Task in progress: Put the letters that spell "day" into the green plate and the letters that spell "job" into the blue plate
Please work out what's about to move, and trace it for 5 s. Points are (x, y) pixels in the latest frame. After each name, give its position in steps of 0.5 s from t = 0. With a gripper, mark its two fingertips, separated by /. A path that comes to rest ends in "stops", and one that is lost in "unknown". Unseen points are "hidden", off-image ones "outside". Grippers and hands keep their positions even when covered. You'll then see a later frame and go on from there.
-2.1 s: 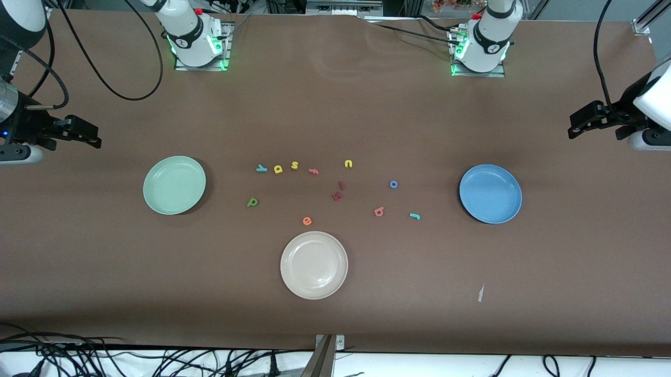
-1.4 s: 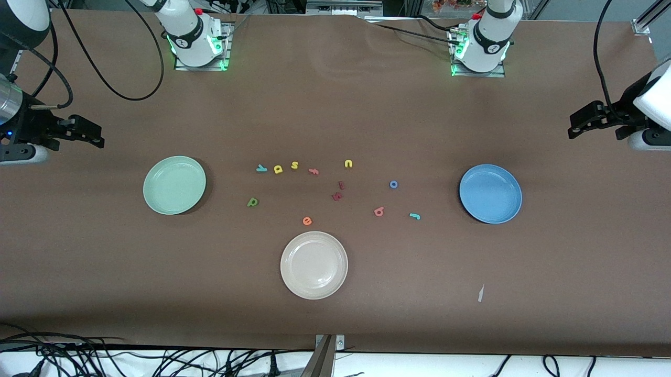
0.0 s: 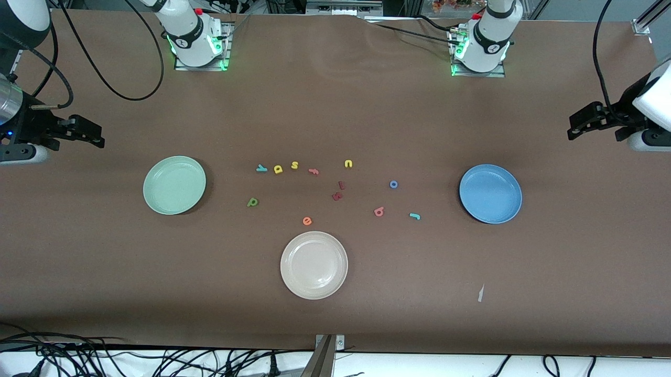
robot's left gripper: (570, 136)/(615, 137) (547, 166)/(588, 167) (507, 179)/(543, 183) (439, 198)/(471, 198) (409, 215)/(437, 206) (407, 222)/(429, 205) (406, 226)/(423, 205) (405, 229)/(417, 206) (405, 227)/(415, 208) (407, 224)/(412, 215) (409, 221)/(411, 218)
robot's right gripper: (61, 147)/(102, 144) (79, 148)/(120, 143) (133, 151)/(171, 147) (204, 163)/(237, 167) (226, 173)/(255, 179) (241, 193)/(263, 205) (249, 201)/(259, 207) (245, 203)/(251, 206) (197, 190)/(205, 192) (164, 177)/(173, 179) (156, 174)/(182, 179)

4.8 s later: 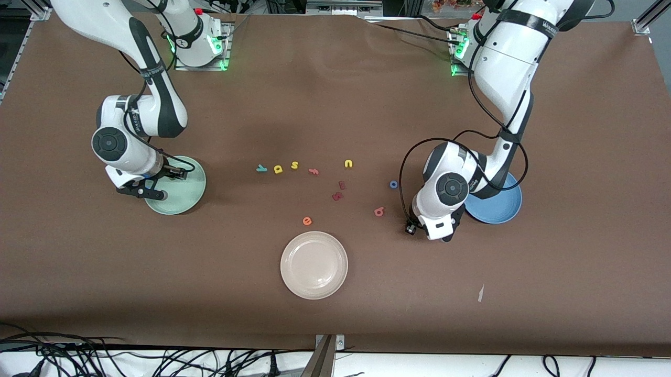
robot's left gripper: (409, 222)/(411, 218) (409, 221)/(411, 218) (420, 212)/(422, 209) (453, 204)/(456, 203) (478, 200)/(482, 199) (487, 193)/(502, 192) (442, 195)/(470, 191) (398, 187)/(425, 185) (389, 180)/(414, 179) (385, 183)/(404, 182) (390, 182)/(401, 182)
robot's right gripper: (162, 174)/(180, 177) (149, 178)/(179, 183) (150, 181)/(181, 186) (167, 176)/(199, 178) (208, 165)/(238, 172) (227, 161)/(251, 177) (248, 161)/(265, 181) (265, 156)/(278, 173) (271, 159)/(283, 174) (275, 164)/(282, 173) (275, 165)/(280, 171)

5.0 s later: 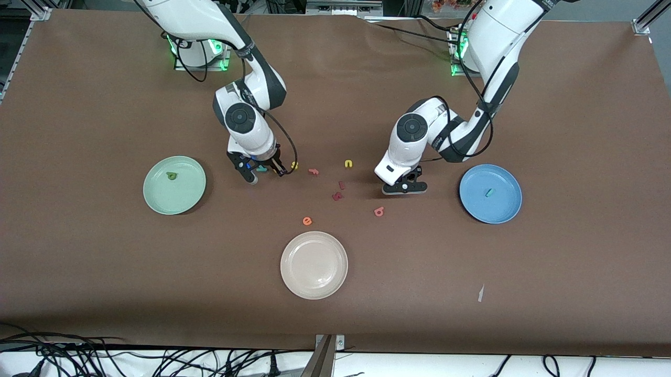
robot's left gripper: (390, 182)/(401, 182) (391, 182)/(398, 182) (405, 184)/(413, 184) (465, 193)/(473, 194) (481, 191)/(496, 197) (435, 201)/(466, 206) (381, 207)/(410, 207) (371, 214)/(397, 212) (372, 214)/(391, 212) (376, 215)/(386, 214) (377, 215)/(385, 215)
robot's right gripper: (276, 165)/(281, 171) (225, 164)/(232, 169) (182, 171)/(190, 175) (177, 168)/(196, 176) (215, 162)/(235, 178) (250, 160)/(264, 176) (256, 164)/(264, 173) (258, 166)/(263, 172) (251, 167)/(256, 172) (196, 171)/(202, 174) (169, 178)/(178, 182)

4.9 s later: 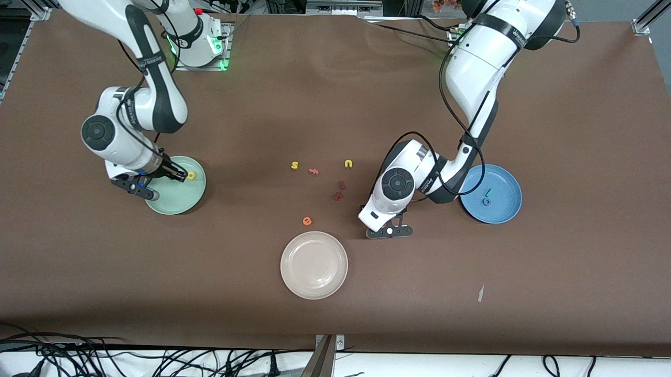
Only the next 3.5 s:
robot's left gripper: (376, 214)/(384, 214) (400, 219)/(408, 219) (459, 212)/(467, 213) (478, 200)/(490, 201) (509, 192)/(542, 192) (541, 183)/(578, 180) (580, 166)/(617, 160) (566, 138)/(605, 136)
robot's right gripper: (175, 176)/(182, 180) (159, 178)/(182, 188) (133, 169)/(164, 179) (90, 165)/(126, 166) (47, 139)/(85, 136) (37, 124)/(77, 121) (25, 127)/(69, 126) (27, 127)/(70, 128)

